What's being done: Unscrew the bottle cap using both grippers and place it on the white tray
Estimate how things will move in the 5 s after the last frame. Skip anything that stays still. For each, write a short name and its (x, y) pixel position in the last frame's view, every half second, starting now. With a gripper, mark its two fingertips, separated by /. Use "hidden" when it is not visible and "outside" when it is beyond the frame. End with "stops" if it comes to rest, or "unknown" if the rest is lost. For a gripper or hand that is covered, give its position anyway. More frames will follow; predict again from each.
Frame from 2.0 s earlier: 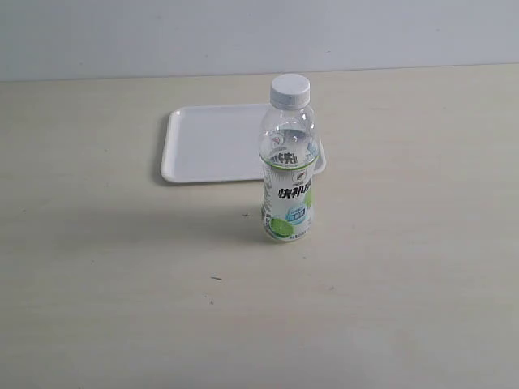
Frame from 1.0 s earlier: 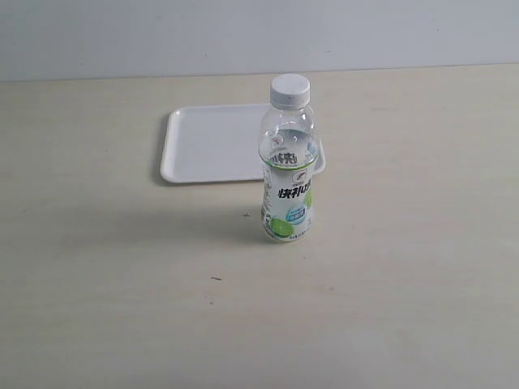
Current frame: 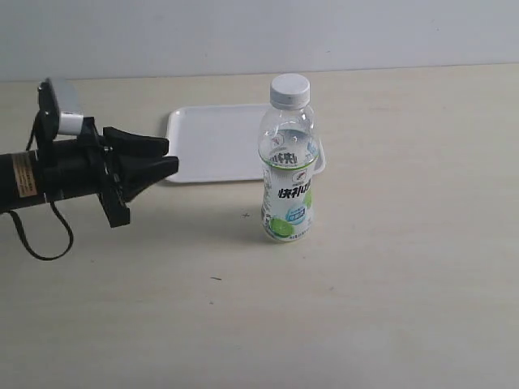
clear plastic bottle with lime label: (288, 169) (288, 169) (289, 170) (289, 172) (279, 176) (268, 181) (262, 171) (263, 173) stops
white bottle cap: (290, 91) (290, 91) (291, 92) (292, 94) (285, 102) (279, 110) (280, 94) (281, 96) (282, 96) (285, 101) (286, 102)
robot's left gripper: (167, 143)/(178, 162) (239, 159)/(263, 205) (294, 163)/(319, 215) (305, 172)/(322, 206) (308, 172)/(323, 209) (284, 179)/(298, 216) (269, 175)/(287, 208) (269, 176)/(287, 210) stops
robot's right gripper: outside outside outside outside outside outside outside outside outside (271, 40)/(283, 37) (270, 69)/(319, 51)

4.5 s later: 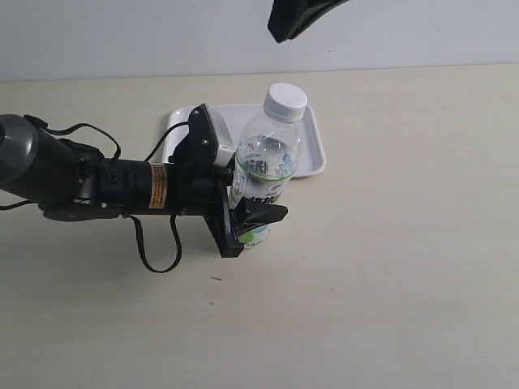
robot's right gripper: (271, 40)/(283, 37) (270, 69)/(319, 51) (267, 99)/(312, 81) (267, 111)/(309, 91) (261, 117)/(297, 96) (267, 117)/(300, 96) (274, 115)/(300, 98) (274, 116)/(300, 98) (284, 118)/(301, 94) (302, 122)/(299, 89) (295, 124)/(274, 88)

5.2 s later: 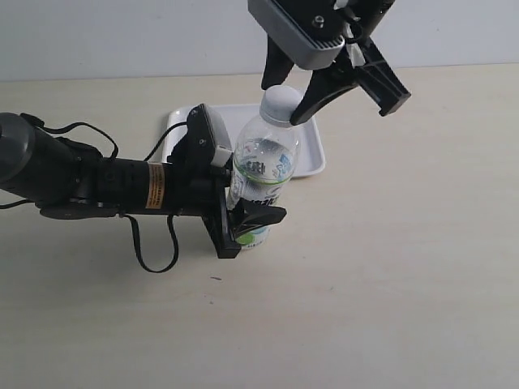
robot's right gripper: (296, 123)/(267, 89) (290, 136)/(263, 79) (285, 124)/(318, 88) (254, 121)/(293, 95) (261, 118)/(298, 96) (265, 116)/(296, 98) (268, 117)/(295, 96) (276, 119)/(289, 93) (290, 124)/(276, 89) (301, 120)/(265, 90) (302, 120)/(263, 89)

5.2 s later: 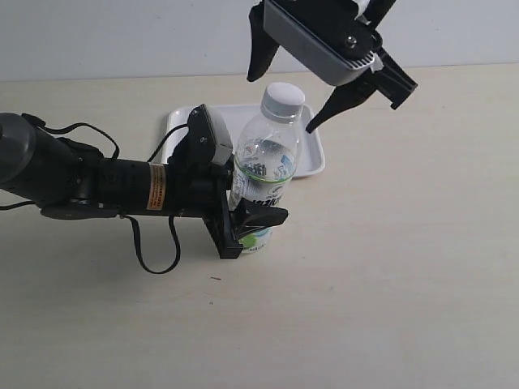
robot's right gripper: (308, 129)/(254, 80) (279, 120)/(270, 64) (256, 109)/(291, 76) (257, 109)/(291, 82) (266, 120)/(290, 100) (270, 121)/(288, 98) (279, 127)/(277, 95) (293, 127)/(264, 93) (295, 121)/(259, 92) (296, 118)/(261, 88) (296, 118)/(261, 88)

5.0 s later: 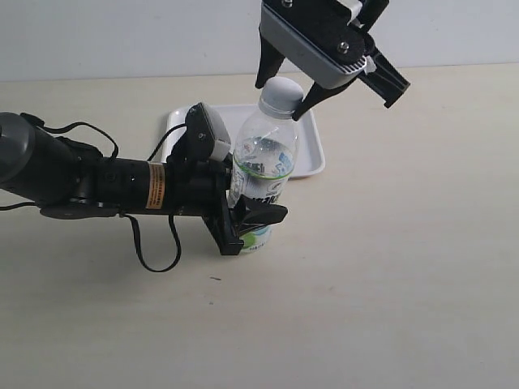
clear plastic bottle with lime label: (262, 176) (262, 176) (262, 176) (262, 176) (262, 176) (262, 176) (262, 176) (260, 176) (262, 174) (261, 165) (254, 165)
white bottle cap: (281, 96) (281, 94) (281, 94) (281, 94) (281, 94) (281, 94) (281, 93) (276, 92) (254, 92) hidden hidden
robot's left gripper: (271, 181)/(288, 214) (271, 181)/(288, 214) (271, 181)/(288, 214) (271, 181)/(288, 214) (271, 181)/(288, 214) (271, 181)/(288, 214) (271, 181)/(288, 214) (271, 182)/(288, 215) (269, 175)/(288, 206) (271, 166)/(291, 197) (267, 173)/(288, 203)
robot's right gripper: (296, 118)/(261, 88) (302, 135)/(257, 80) (272, 118)/(287, 68) (250, 96)/(297, 70) (246, 90)/(297, 69) (257, 110)/(305, 87) (268, 108)/(294, 91) (272, 114)/(278, 83) (264, 116)/(244, 77) (239, 67)/(214, 20) outside

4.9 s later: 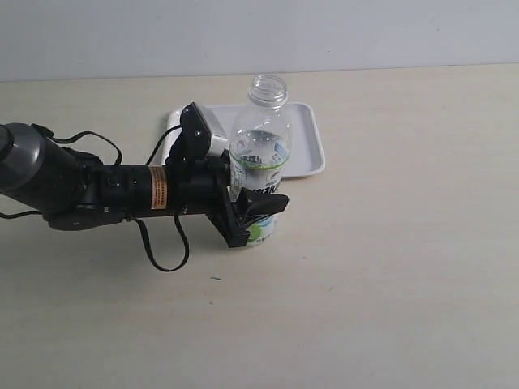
clear plastic bottle with lime label: (259, 165) (234, 167) (226, 166) (226, 166) (226, 166) (226, 166) (226, 166) (226, 166) (226, 170) stops
white bottle cap: hidden hidden (302, 75) (284, 106) (274, 128) (277, 141) stops
robot's left gripper: (268, 172)/(289, 201) (249, 170)/(272, 201) (241, 169)/(265, 198) (241, 169)/(265, 198) (241, 169)/(265, 198) (241, 169)/(265, 198) (241, 168)/(265, 198) (241, 168)/(265, 198) (241, 172)/(264, 201) stops
robot's right gripper: outside (325, 11)/outside (296, 81)/(320, 73) (268, 120)/(290, 110) (269, 129)/(291, 119) (270, 143)/(292, 133) (270, 148)/(294, 137) (264, 121)/(297, 105) (286, 23)/(326, 1) stops

